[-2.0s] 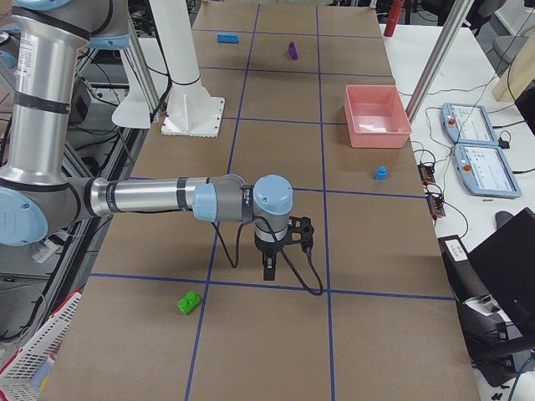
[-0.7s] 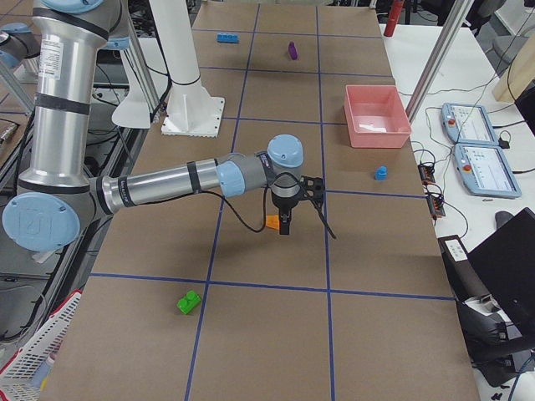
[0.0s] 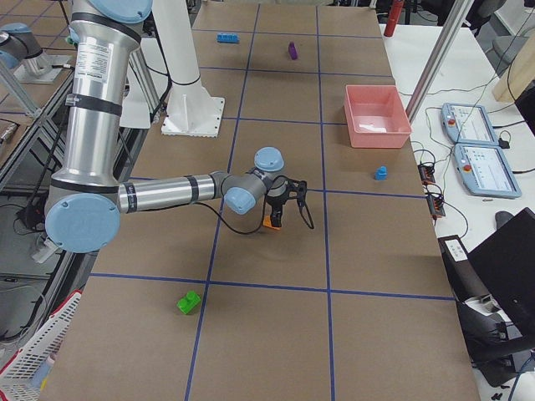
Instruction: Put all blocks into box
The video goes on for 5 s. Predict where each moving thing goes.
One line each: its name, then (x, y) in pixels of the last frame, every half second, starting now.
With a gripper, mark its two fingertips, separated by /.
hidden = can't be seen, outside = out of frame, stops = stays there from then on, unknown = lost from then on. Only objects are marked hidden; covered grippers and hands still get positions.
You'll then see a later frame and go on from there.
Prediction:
orange block: (273, 222) (273, 219) (274, 215) (278, 208) (304, 173) (328, 144) (349, 123) (367, 104) hidden hidden hidden
robot's right gripper: (282, 204)/(279, 225) (279, 210)/(275, 230) (278, 217)/(276, 225) (282, 205)/(281, 213) (310, 170)/(310, 178) (328, 142)/(328, 150) (349, 110)/(350, 116) (373, 101)/(374, 106) (383, 111)/(384, 116) (384, 115)/(385, 123) (384, 109)/(387, 123)

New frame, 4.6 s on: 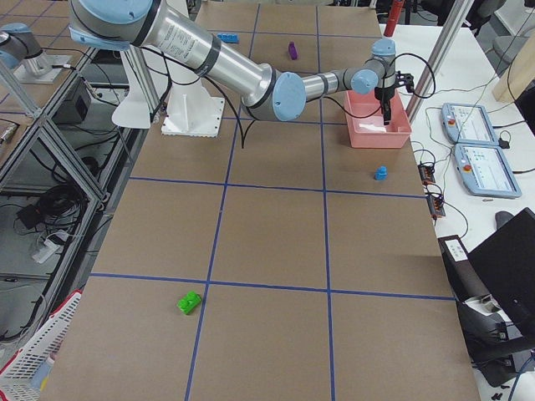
robot's left gripper: outside outside outside/(301, 4) (303, 18)/(294, 23) (298, 31)/(287, 36) (296, 39)/(283, 43) (297, 41)/(285, 46) (299, 44)/(286, 49) (298, 45)/(287, 49) (295, 47)/(291, 49) (296, 46)/(294, 48)
robot's right gripper: (384, 114)/(386, 124) (384, 107)/(387, 121) (380, 93)/(382, 108) (360, 105)/(362, 121) (334, 121)/(337, 138) (326, 127)/(328, 145) (324, 128)/(327, 146) stops

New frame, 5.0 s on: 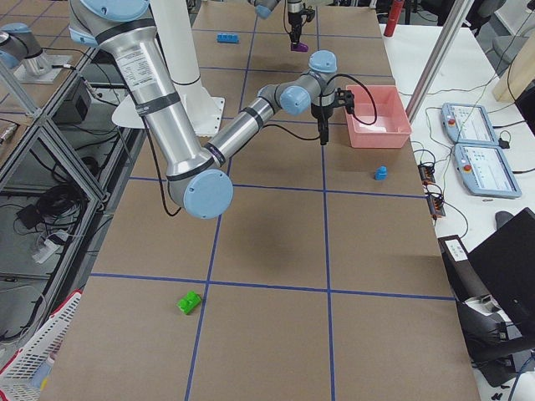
purple block: (299, 48) (319, 59) (338, 71) (355, 82) (357, 94) (358, 106) hidden hidden hidden (359, 108) (359, 108)
robot's left gripper: (297, 46)/(295, 48) (309, 51)/(309, 52) (327, 65)/(329, 66) (352, 83)/(355, 86) (360, 85)/(364, 89) (359, 78)/(365, 85) (343, 67)/(348, 75) (320, 58)/(320, 64) stops
robot's right gripper: (320, 126)/(323, 144) (321, 124)/(324, 141) (322, 121)/(326, 139) (321, 123)/(325, 141) (320, 125)/(324, 142) (321, 127)/(325, 145) (333, 131)/(336, 147) (359, 139)/(362, 155) (375, 153)/(379, 168) (377, 164)/(381, 177) (376, 165)/(380, 176)

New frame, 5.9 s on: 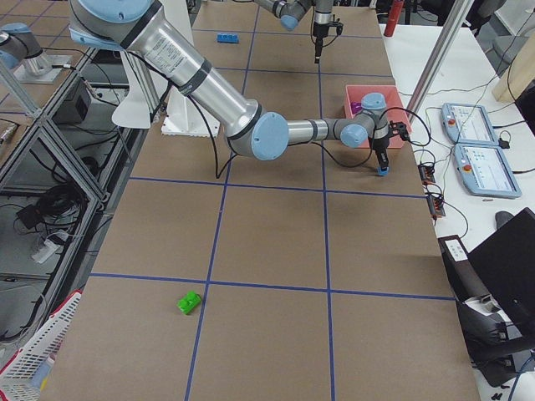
small blue block: (382, 170) (385, 141) (388, 113) (383, 111) (376, 119) (371, 124) hidden hidden hidden hidden hidden
robot's left gripper: (316, 57)/(316, 64) (316, 57)/(316, 64) (316, 57)/(316, 63) (316, 57)/(316, 63) (316, 58)/(315, 64) (316, 58)/(315, 65) (315, 58)/(315, 64) (305, 52)/(304, 58) (284, 36)/(283, 44) (269, 26)/(267, 34) (254, 25)/(251, 34)
robot's right gripper: (381, 165)/(383, 170) (399, 134)/(400, 140) (395, 100)/(395, 106) (379, 104)/(379, 109) (373, 114)/(374, 119) (370, 118)/(372, 125) (369, 108)/(372, 121) (357, 111)/(360, 124) (328, 130)/(332, 146) (293, 151)/(296, 169) (273, 162)/(276, 181)

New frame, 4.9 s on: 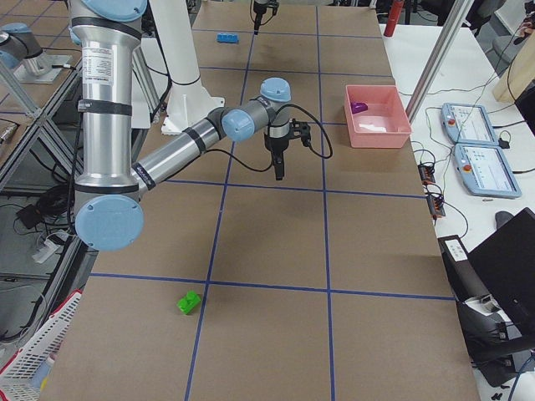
long blue block: (227, 38) (227, 38) (227, 38) (227, 38) (227, 38) (227, 41) (236, 49) (256, 58) (280, 66) (309, 76) (341, 87)
robot's left gripper: (257, 25)/(255, 34) (244, 28)/(240, 37) (238, 32)/(233, 40) (233, 36)/(229, 41) (231, 39)/(229, 41) (230, 38)/(228, 41) (239, 51)/(238, 53) (261, 58)/(261, 59) (283, 65)/(284, 67) (313, 75)/(316, 77) (343, 85)/(347, 87)
robot's right gripper: (276, 160)/(279, 179) (263, 170)/(267, 189) (256, 171)/(260, 191) (257, 171)/(261, 190) (257, 170)/(262, 189) (259, 169)/(264, 188) (265, 169)/(270, 188) (268, 169)/(273, 188) stops

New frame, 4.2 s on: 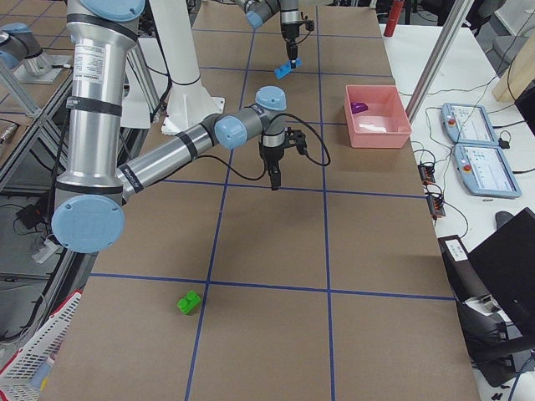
long blue block: (288, 68) (320, 80) (346, 90) (357, 99) (366, 111) (369, 123) stops
robot's left gripper: (292, 68)/(294, 69) (323, 81)/(326, 83) (354, 84)/(358, 86) (369, 81)/(373, 84) (367, 81)/(377, 87) (360, 83)/(369, 90) (337, 72)/(342, 79) (318, 44)/(315, 53) (312, 23)/(305, 31) stops
robot's right gripper: (270, 170)/(275, 189) (270, 170)/(275, 188) (270, 170)/(275, 189) (270, 171)/(275, 190) (269, 173)/(275, 192) (258, 188)/(264, 207) (236, 214)/(243, 236) (211, 239)/(218, 262) (198, 266)/(207, 289) (193, 282)/(204, 304) (192, 288)/(201, 304)

